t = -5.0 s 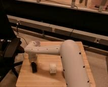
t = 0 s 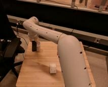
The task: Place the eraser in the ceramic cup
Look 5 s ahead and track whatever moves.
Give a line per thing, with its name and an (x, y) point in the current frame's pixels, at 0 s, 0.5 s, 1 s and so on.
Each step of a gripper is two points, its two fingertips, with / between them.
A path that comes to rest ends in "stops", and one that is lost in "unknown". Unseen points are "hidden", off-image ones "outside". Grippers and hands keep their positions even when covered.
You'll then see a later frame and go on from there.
black eraser: (34, 46) (34, 45) (34, 45) (34, 44) (34, 44) (34, 43) (35, 42) (35, 42) (35, 41) (35, 40) (35, 40)
robot's right gripper: (35, 43)/(35, 42) (36, 41)/(35, 41) (36, 40)/(36, 40) (36, 39)/(36, 39) (37, 39)/(36, 39) (37, 38)/(36, 38) (36, 38)/(36, 38) (36, 38)/(36, 37) stops

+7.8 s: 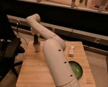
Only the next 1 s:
robot's right gripper: (37, 36)/(37, 36) (38, 37)/(36, 36) (41, 38)/(33, 35)

